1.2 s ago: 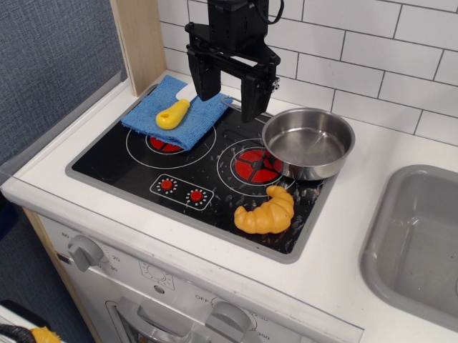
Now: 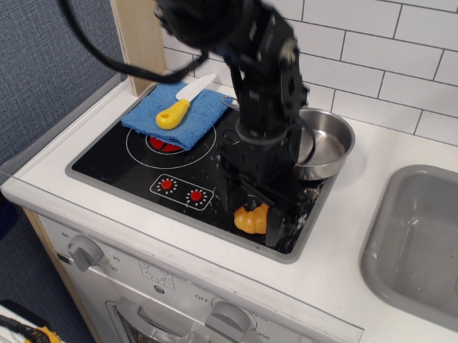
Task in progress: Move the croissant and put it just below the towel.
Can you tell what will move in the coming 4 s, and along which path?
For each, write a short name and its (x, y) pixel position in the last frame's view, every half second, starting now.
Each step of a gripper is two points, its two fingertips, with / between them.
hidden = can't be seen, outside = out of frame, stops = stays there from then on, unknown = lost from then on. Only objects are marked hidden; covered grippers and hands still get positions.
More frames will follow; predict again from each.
orange toy croissant: (266, 213) (267, 208) (268, 202) (217, 159) (137, 126) (109, 147) (110, 154) (111, 158) (111, 159)
black robot gripper: (231, 209)/(274, 244) (239, 205)/(276, 236) (247, 201)/(279, 228) (199, 160)/(230, 180) (120, 128)/(151, 144) (91, 151)/(121, 166) (88, 154)/(123, 167) (85, 151)/(126, 164) (82, 141)/(124, 155)

